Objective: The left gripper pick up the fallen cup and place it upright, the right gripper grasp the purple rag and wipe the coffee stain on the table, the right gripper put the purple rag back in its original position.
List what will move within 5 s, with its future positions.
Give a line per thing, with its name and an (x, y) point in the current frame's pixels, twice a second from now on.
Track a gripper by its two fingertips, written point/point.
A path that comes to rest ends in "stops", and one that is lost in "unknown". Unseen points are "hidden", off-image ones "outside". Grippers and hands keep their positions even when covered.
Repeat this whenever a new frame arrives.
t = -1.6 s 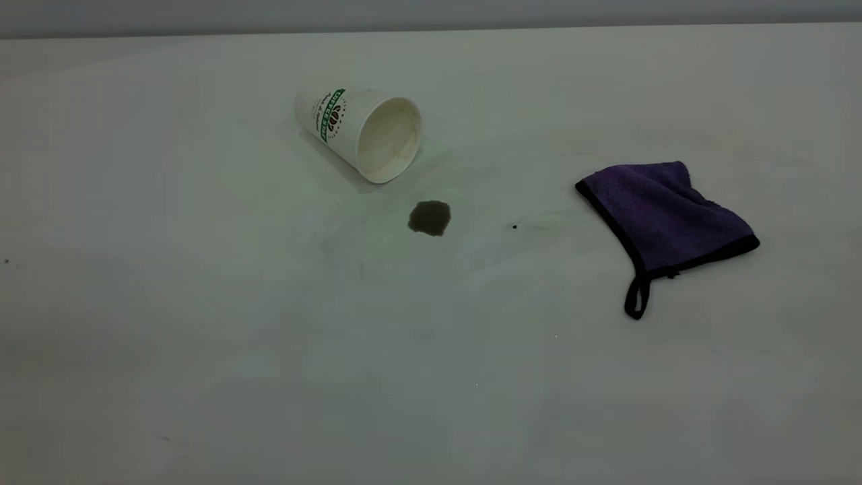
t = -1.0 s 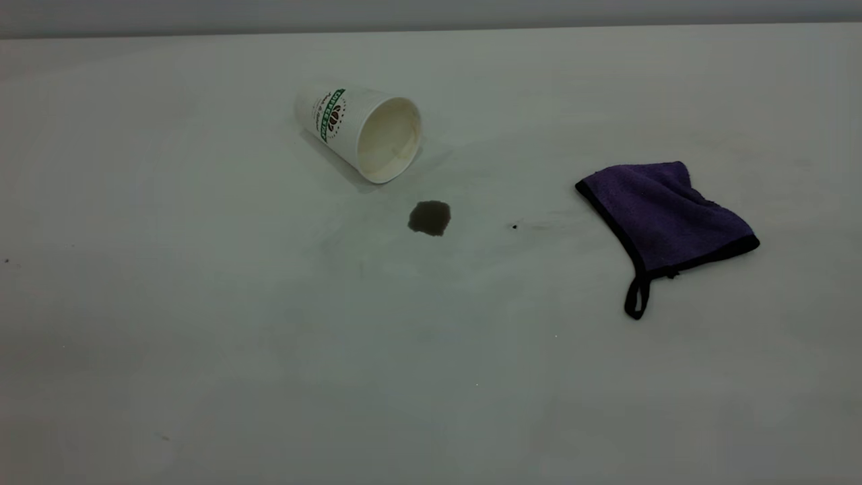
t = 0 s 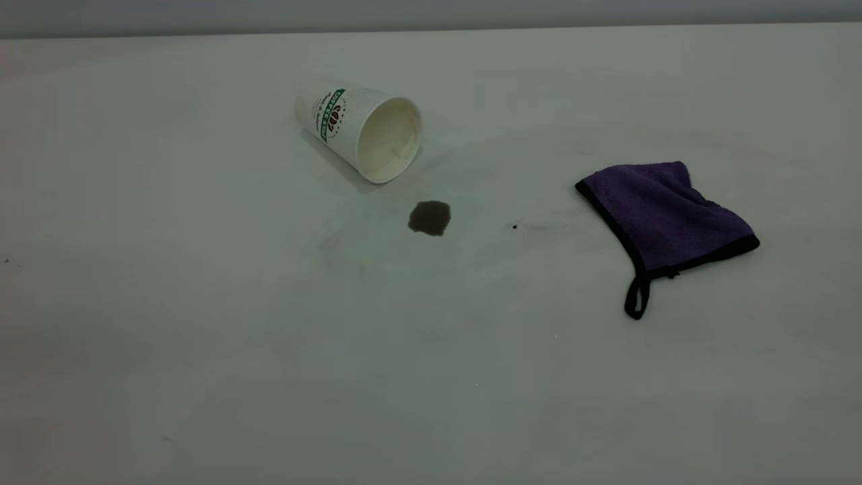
white paper cup: (360, 132) (360, 132) (360, 132) (360, 132) (360, 132) (347, 119) (329, 44) (301, 68) (319, 119) stops
robot's left gripper: outside outside outside (254, 22)/(319, 78) (352, 62)/(396, 115) (345, 62)/(365, 98) outside (264, 20)/(266, 20) (276, 85)/(289, 86) outside outside

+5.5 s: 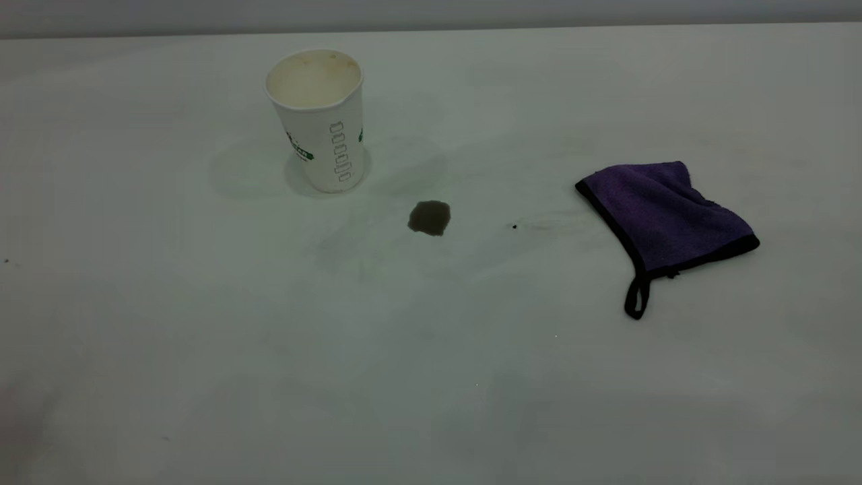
purple rag with black trim: (664, 222) (664, 222) (664, 222) (664, 222) (664, 222) (664, 222) (664, 222) (664, 222) (664, 222) (650, 222) (631, 221)
robot's right gripper: outside outside outside outside outside outside outside outside (848, 88)/outside (686, 150)/(750, 132) (653, 198)/(706, 182)

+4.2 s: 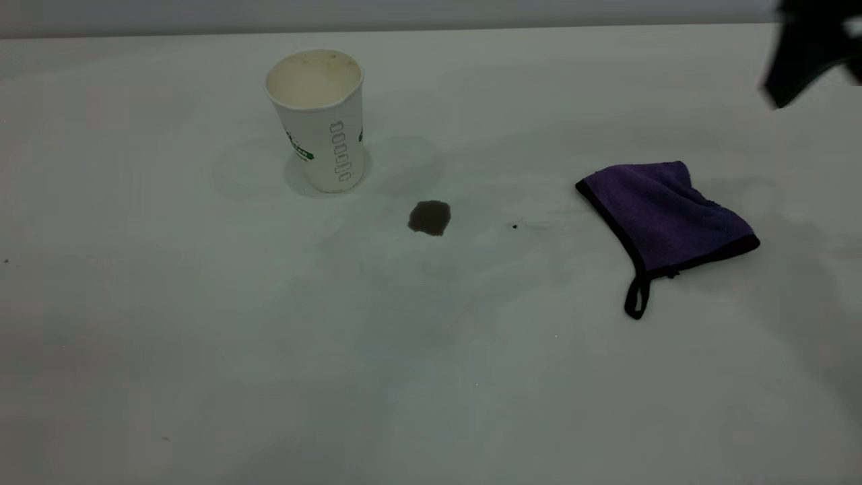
purple rag with black trim: (664, 222) (644, 221) (624, 221) (604, 220) (572, 213) (540, 205) (536, 199) (666, 197) (677, 201) stops
robot's right gripper: (773, 96)/(853, 75) (670, 174)/(730, 157) (655, 206)/(699, 193) (623, 199)/(630, 197) (428, 231)/(435, 227) (406, 214)/(413, 210) (549, 179)/(557, 178) (678, 175)/(699, 175) outside outside outside

